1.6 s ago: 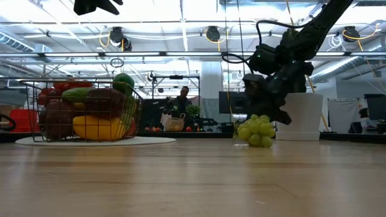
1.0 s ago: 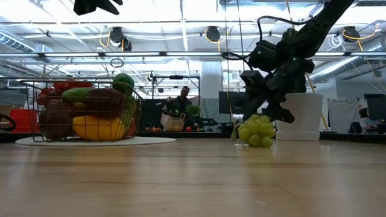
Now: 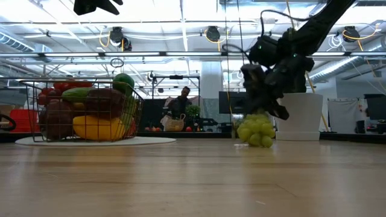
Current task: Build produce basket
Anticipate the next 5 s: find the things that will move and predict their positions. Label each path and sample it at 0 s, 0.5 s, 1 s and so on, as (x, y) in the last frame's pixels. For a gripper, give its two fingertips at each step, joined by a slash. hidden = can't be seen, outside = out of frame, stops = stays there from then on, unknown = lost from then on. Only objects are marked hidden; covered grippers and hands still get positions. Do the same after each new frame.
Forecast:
green grape bunch: (256, 129) (240, 72) (231, 38) hidden hidden hidden hidden (223, 2) (218, 9) (217, 17) (216, 23)
robot's left gripper: (119, 14)/(122, 5) (126, 9)/outside (131, 3)/outside outside outside outside outside outside outside outside outside
robot's right gripper: (247, 118)/(247, 119) (235, 65)/(235, 65) outside outside outside outside outside outside outside (219, 2)/(219, 2) (223, 0)/(223, 1)

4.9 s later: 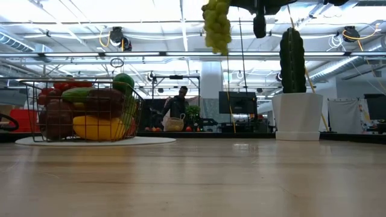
green grape bunch: (217, 24) (216, 17) (215, 10) (213, 4) (216, 5) (214, 6) (214, 7) (215, 7) (215, 8) (216, 8) (218, 7)
robot's right gripper: (222, 3)/(222, 3) outside outside outside outside outside outside outside outside outside outside

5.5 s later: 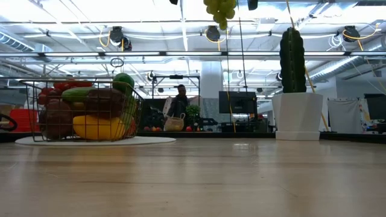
green grape bunch: (220, 7) (215, 11) (215, 10) (205, 9) (181, 3) (166, 1) (164, 2) (162, 2) (159, 3) (149, 9) (130, 44)
robot's left gripper: outside outside outside outside outside outside outside outside outside outside (126, 47)/(127, 47)
robot's right gripper: outside outside outside outside outside outside outside outside outside outside outside/(240, 4)

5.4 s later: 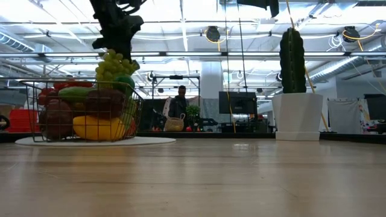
green grape bunch: (115, 72) (116, 80) (115, 85) (114, 91) stops
robot's left gripper: (129, 64)/(130, 63) (125, 72)/(127, 72) (124, 52)/(133, 50) (116, 15)/(121, 10) (106, 10)/(109, 6) (122, 5)/(122, 5) (127, 20)/(127, 20) (118, 30)/(118, 30) (97, 27)/(97, 27) (83, 27)/(83, 27) (80, 28)/(79, 28)
robot's right gripper: outside/(238, 3) outside outside outside outside (268, 1)/(268, 1) (264, 15)/(264, 15) (278, 37)/(278, 37) (286, 46)/(286, 46) (291, 41)/(291, 41) (296, 58)/(296, 58)

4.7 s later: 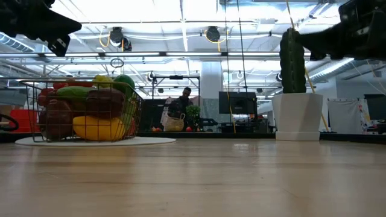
robot's left gripper: (80, 26)/(80, 26) (79, 30)/(79, 30) (79, 32)/(79, 31) (78, 29)/(78, 29) (81, 38)/(81, 38) (85, 47)/(85, 47) (87, 49)/(86, 49) stops
robot's right gripper: (294, 42)/(294, 42) (298, 64)/(298, 64) (305, 63)/(305, 63) (302, 55)/(302, 55) (302, 51)/(302, 51) stops

